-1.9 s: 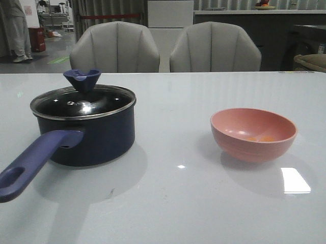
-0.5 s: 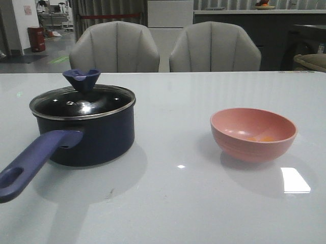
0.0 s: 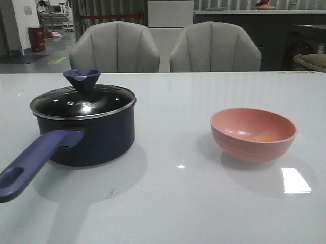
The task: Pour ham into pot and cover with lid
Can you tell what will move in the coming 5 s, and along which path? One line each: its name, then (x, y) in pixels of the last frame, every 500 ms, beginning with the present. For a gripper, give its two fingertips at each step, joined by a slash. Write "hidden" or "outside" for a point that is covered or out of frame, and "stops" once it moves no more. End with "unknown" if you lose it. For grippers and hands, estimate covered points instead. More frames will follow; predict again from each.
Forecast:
glass lid with blue knob: (83, 98) (83, 98) (83, 98) (83, 98) (83, 98) (83, 98) (83, 98) (86, 84) (43, 40) (2, 93) (2, 146)
left gripper: outside outside outside outside (55, 57)/(104, 59) (59, 68)/(108, 70) (63, 80)/(108, 82) (65, 70)/(108, 71) (21, 18)/(67, 24) outside outside

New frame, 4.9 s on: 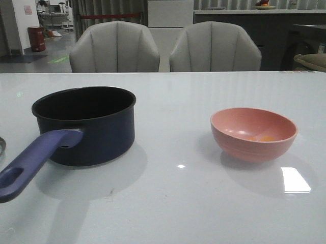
pink bowl: (254, 134) (254, 134) (254, 134) (254, 134) (254, 134) (254, 134) (254, 134) (254, 134) (254, 134) (251, 132) (197, 101)
right gripper: outside outside outside outside outside outside outside outside (276, 113)/(309, 111) (274, 132)/(289, 133) (221, 98)/(236, 98)

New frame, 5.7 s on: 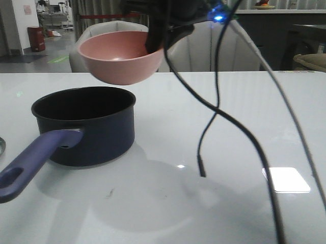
pink bowl: (122, 57) (98, 30) (83, 34) (80, 44) (81, 46) (82, 17) (151, 19) (246, 61) (253, 112) (254, 133) (257, 134)
orange ham slices: hidden (95, 43) (87, 60) (87, 85) hidden hidden hidden hidden hidden hidden hidden
right gripper: (150, 51)/(164, 50) (124, 26)/(137, 27) (92, 38)/(105, 17) (93, 63)/(79, 40) (91, 72)/(68, 36) (86, 15)/(92, 6) (171, 10)/(187, 7) (264, 55)/(282, 55) (269, 105)/(288, 104) (268, 115)/(291, 114) (294, 17)/(321, 13)

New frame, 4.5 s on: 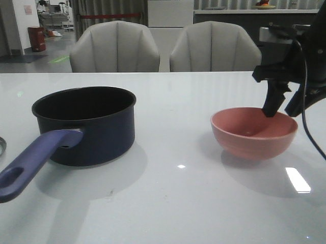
glass lid with blue knob: (2, 146) (2, 146) (2, 146) (2, 146) (2, 146) (2, 146) (2, 146) (2, 146) (2, 146) (1, 146) (2, 129)
right gripper: (267, 115)/(290, 115) (294, 17)/(321, 13) outside outside outside outside outside outside outside outside outside

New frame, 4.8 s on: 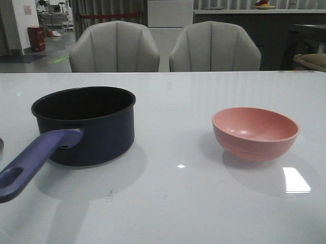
glass lid with blue knob: (1, 146) (3, 103) (19, 86) (45, 89) (71, 91) (82, 95) (81, 97) stops
left gripper: outside outside outside outside (65, 74)/(102, 80) (66, 76)/(103, 82) (66, 79)/(104, 85) (67, 81)/(104, 87) outside outside outside

